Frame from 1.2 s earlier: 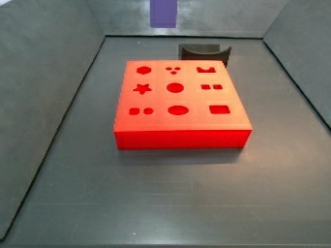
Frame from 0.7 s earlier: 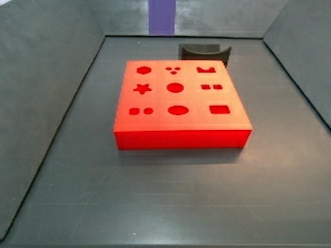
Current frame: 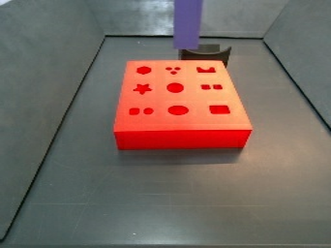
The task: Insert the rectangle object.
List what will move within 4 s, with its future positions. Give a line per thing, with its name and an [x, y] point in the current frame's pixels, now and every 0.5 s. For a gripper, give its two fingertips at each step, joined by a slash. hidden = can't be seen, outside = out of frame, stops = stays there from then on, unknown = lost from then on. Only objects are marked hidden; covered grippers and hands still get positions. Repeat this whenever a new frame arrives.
purple rectangular block: [188, 10] [197, 31] [208, 54] [227, 56] [237, 63] [234, 74] [229, 84] [224, 95] [221, 101]
gripper: outside [212, 15]/[182, 15] [223, 43]/[197, 42] [241, 42]/[215, 42] [253, 53]/[228, 55] [244, 61]/[219, 62] [243, 69]/[219, 71] [236, 80]/[213, 81] [231, 102]/[210, 101]

